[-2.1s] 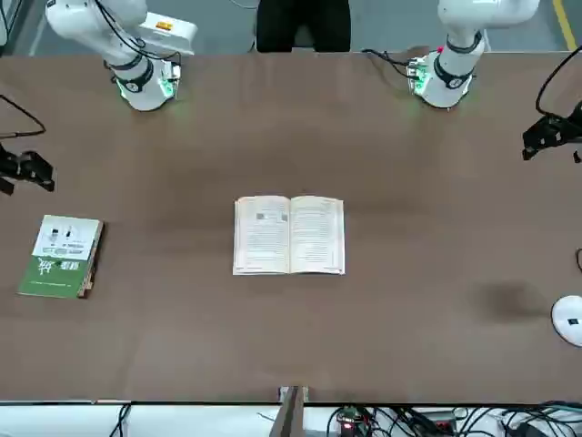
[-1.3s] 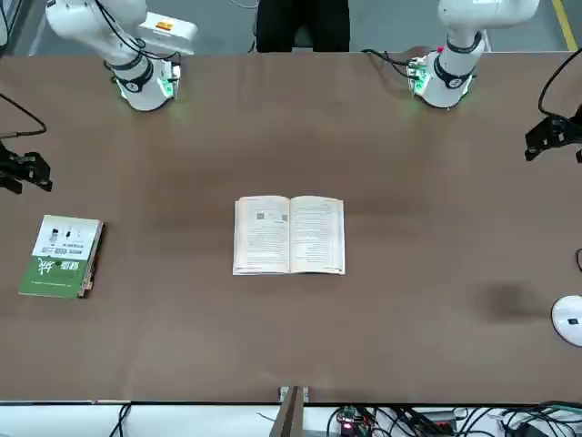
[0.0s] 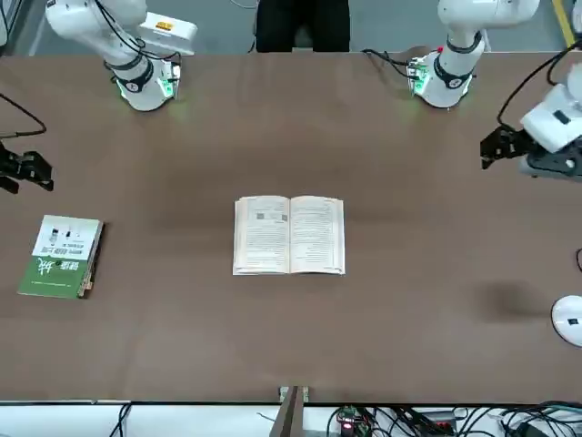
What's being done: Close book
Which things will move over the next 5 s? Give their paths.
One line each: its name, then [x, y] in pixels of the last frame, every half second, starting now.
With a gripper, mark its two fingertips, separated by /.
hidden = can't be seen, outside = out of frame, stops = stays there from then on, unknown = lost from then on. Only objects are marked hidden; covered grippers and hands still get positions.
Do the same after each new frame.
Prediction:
left gripper: [52, 189]/[17, 192] [52, 189]/[17, 192] [50, 191]/[36, 192] [66, 193]/[63, 190] [98, 201]/[97, 195] [125, 210]/[124, 204] [148, 218]/[148, 212] [168, 222]/[168, 216] [189, 226]/[189, 220] [205, 230]/[205, 225] [221, 233]/[221, 229]
right gripper: [484, 168]/[532, 176] [463, 176]/[506, 185] [436, 185]/[462, 193] [414, 193]/[429, 201] [398, 200]/[407, 208] [391, 205]/[399, 213] [387, 209]/[394, 218] [379, 214]/[385, 222] [372, 218]/[377, 226] [362, 218]/[368, 227] [353, 218]/[358, 227]

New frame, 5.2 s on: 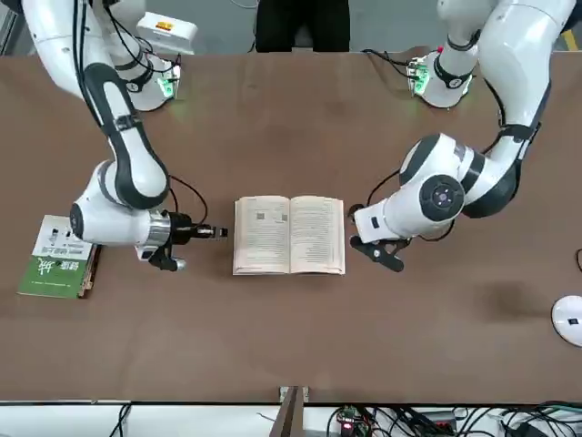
left gripper: [227, 235]/[227, 230] [233, 237]/[233, 232] [237, 239]/[237, 235] [238, 240]/[238, 236] [239, 240]/[239, 236] [241, 241]/[241, 236] stops
right gripper: [349, 218]/[354, 227] [340, 219]/[344, 227] [332, 221]/[336, 228] [328, 224]/[332, 231] [324, 225]/[328, 233] [320, 224]/[324, 232] [320, 225]/[323, 232] [318, 226]/[322, 234] [315, 229]/[318, 236] [312, 231]/[314, 238] [310, 234]/[313, 240]

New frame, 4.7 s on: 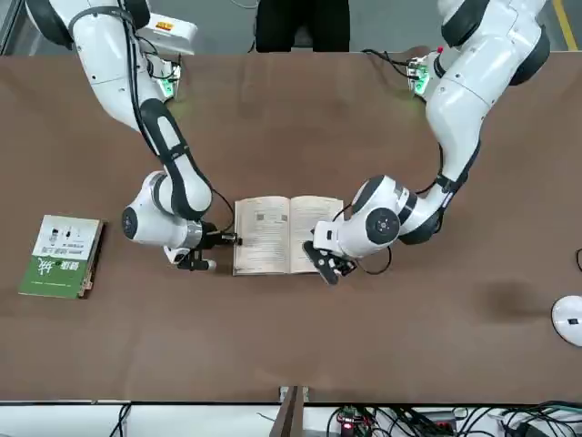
right gripper: [311, 232]/[314, 239] [310, 235]/[312, 240] [307, 238]/[310, 243] [304, 237]/[306, 242] [304, 237]/[306, 242] [304, 239]/[307, 244] [306, 242]/[307, 248] [305, 245]/[306, 250] [308, 251]/[307, 257] stops

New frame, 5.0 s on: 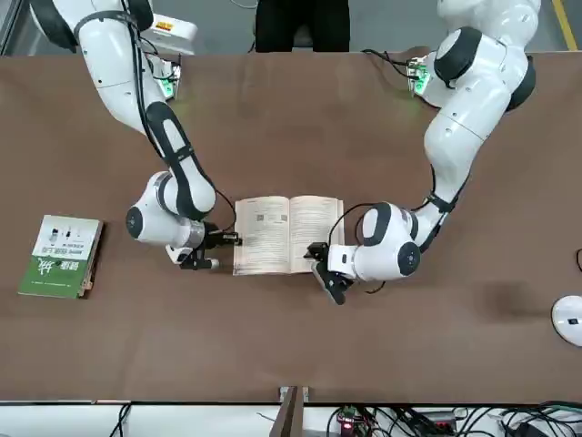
right gripper: [306, 252]/[304, 258] [304, 252]/[302, 257] [304, 252]/[302, 256] [304, 251]/[302, 256] [303, 250]/[301, 255] [302, 245]/[299, 249] [301, 241]/[299, 245] [301, 239]/[299, 242] [302, 236]/[301, 240] [305, 235]/[303, 239] [306, 233]/[305, 237]

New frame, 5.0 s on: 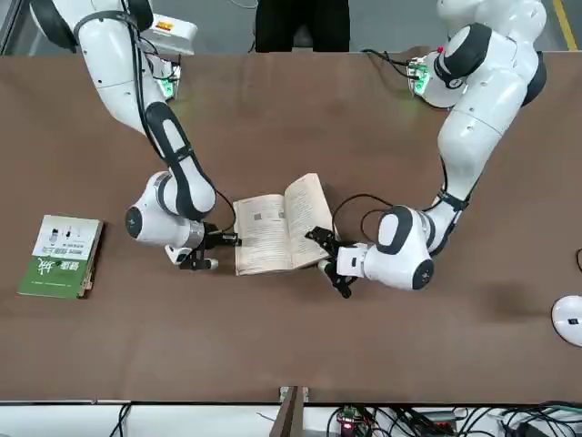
white paperback book: [283, 228] [282, 228] [281, 228] [282, 228] [283, 229] [282, 229] [281, 229] [279, 229] [276, 229] [273, 229] [270, 229]
right gripper: [306, 233]/[305, 237] [306, 232]/[305, 236] [307, 231]/[305, 235] [307, 229]/[305, 234] [306, 228]/[305, 232] [305, 227]/[302, 231] [300, 225]/[298, 229] [294, 222]/[291, 226] [288, 219]/[285, 224] [281, 216]/[278, 221] [276, 215]/[273, 220]

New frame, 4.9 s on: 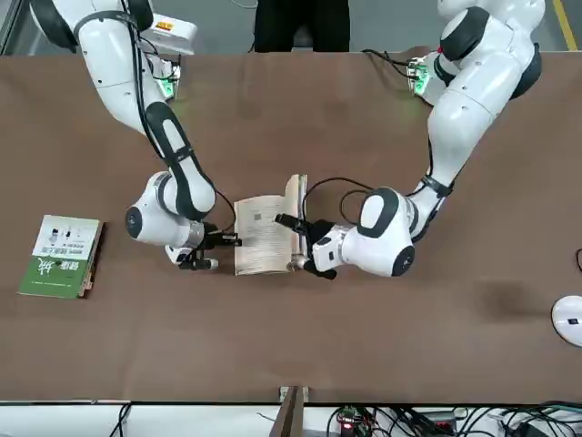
left gripper: [242, 245]/[242, 239] [242, 245]/[242, 239] [240, 244]/[240, 239] [236, 243]/[236, 239] [229, 244]/[229, 239] [215, 247]/[215, 242] [194, 253]/[194, 248] [166, 262]/[164, 256] [145, 265]/[143, 259] [127, 258]/[124, 252] [104, 244]/[101, 239]
right gripper: [277, 215]/[275, 220] [270, 213]/[268, 218] [269, 214]/[267, 219] [275, 215]/[272, 221] [288, 216]/[287, 225] [317, 228]/[318, 238] [341, 233]/[344, 244] [358, 232]/[362, 244] [385, 237]/[388, 249] [406, 233]/[412, 244] [419, 227]/[433, 236]

